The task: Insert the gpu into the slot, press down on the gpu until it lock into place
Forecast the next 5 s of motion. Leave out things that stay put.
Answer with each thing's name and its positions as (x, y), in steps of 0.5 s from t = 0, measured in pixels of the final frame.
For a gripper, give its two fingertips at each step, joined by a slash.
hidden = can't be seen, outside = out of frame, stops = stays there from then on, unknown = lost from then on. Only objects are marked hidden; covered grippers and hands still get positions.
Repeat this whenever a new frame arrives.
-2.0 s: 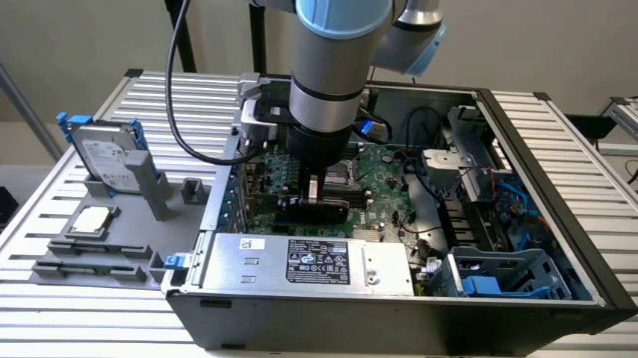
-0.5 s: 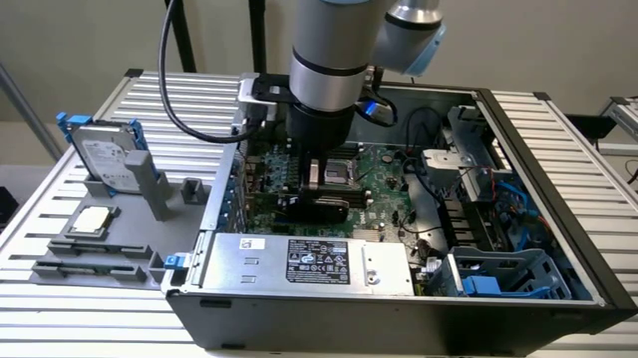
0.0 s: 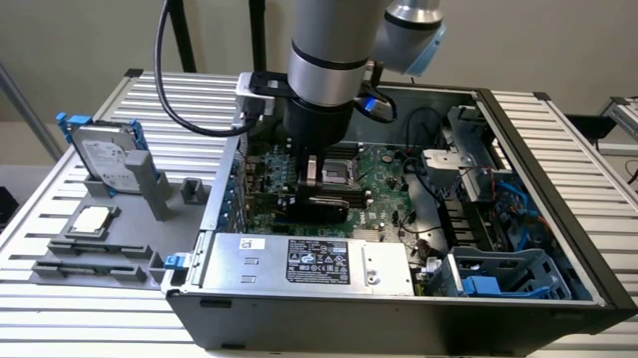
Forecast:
gripper: (303, 183)/(303, 196) (299, 182)/(299, 194) (297, 186)/(297, 187) (290, 188)/(290, 189) (278, 188)/(278, 189) (264, 187)/(264, 188) (257, 186)/(257, 186) (255, 184)/(255, 184) (253, 182)/(253, 182) stops

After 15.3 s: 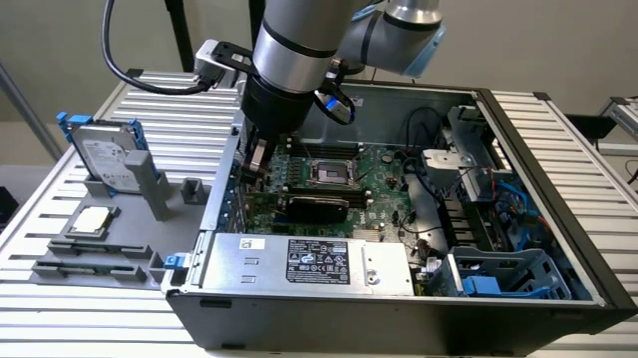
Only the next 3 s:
gripper: (249, 178)/(249, 179) (248, 177)/(248, 177) (248, 177)/(248, 177) (248, 179)/(248, 179) (252, 178)/(252, 178) (264, 176)/(264, 176) (277, 177)/(277, 178)

